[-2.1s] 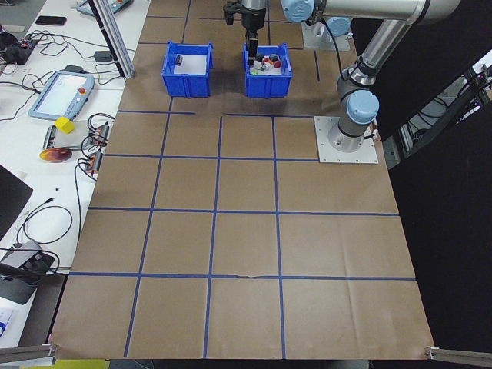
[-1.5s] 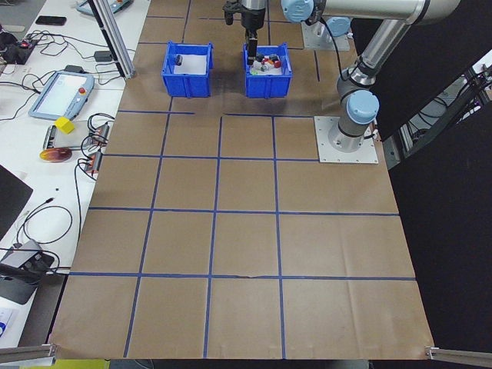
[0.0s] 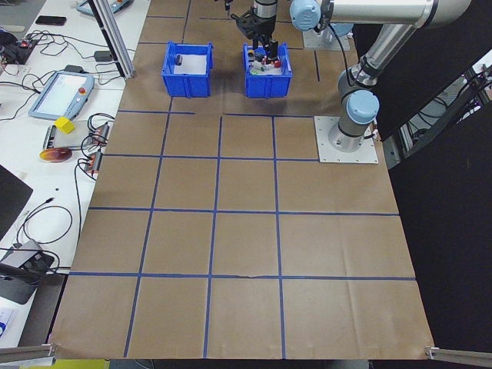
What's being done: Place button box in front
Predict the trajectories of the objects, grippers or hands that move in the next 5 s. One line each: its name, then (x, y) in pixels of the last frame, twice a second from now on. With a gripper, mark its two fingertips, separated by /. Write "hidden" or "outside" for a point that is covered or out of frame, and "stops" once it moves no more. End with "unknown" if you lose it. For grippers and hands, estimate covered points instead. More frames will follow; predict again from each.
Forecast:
blue bin of buttons: (268, 72) (268, 72) (268, 72) (268, 72) (268, 72) (261, 70) (253, 69) (236, 68) (212, 67) (189, 67) (191, 68)
blue bin with white liner: (188, 70) (188, 70) (188, 70) (188, 70) (188, 70) (183, 57) (178, 40) (181, 27) (192, 15) (204, 4) (222, 2)
left gripper: (228, 16)/(227, 11) (210, 29)/(219, 28) (192, 43)/(212, 45) (197, 53)/(213, 55) (202, 63)/(213, 64) (200, 52)/(209, 52) (197, 35)/(203, 35) outside outside outside outside
right gripper: (271, 62)/(255, 52) (289, 61)/(271, 55) (306, 61)/(285, 58) (300, 64)/(283, 62) (293, 67)/(282, 66) (286, 67)/(277, 66) (278, 65)/(272, 64) (261, 65)/(256, 64) (237, 65)/(232, 64) (214, 65)/(209, 64) (215, 65)/(210, 64)

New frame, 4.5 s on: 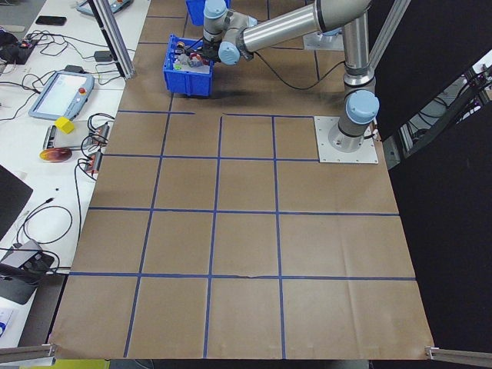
blue bin with white liner: (203, 4) (222, 2) (234, 2) hidden hidden (248, 20) (253, 31) (258, 42) (258, 52) (257, 62) (257, 63)
left gripper: outside outside outside outside outside (266, 14)/(271, 14) (271, 24)/(275, 24) (275, 35)/(280, 35) (275, 46)/(280, 46) (274, 55)/(280, 55) (269, 52)/(280, 54)
right gripper: (214, 65)/(209, 64) (215, 65)/(210, 64) (217, 64)/(209, 62) (222, 62)/(205, 57) (233, 61)/(218, 53) (246, 59)/(240, 49) (245, 57)/(242, 47) (243, 55)/(243, 46) (239, 55)/(241, 47) (235, 55)/(238, 47) (235, 57)/(238, 48)

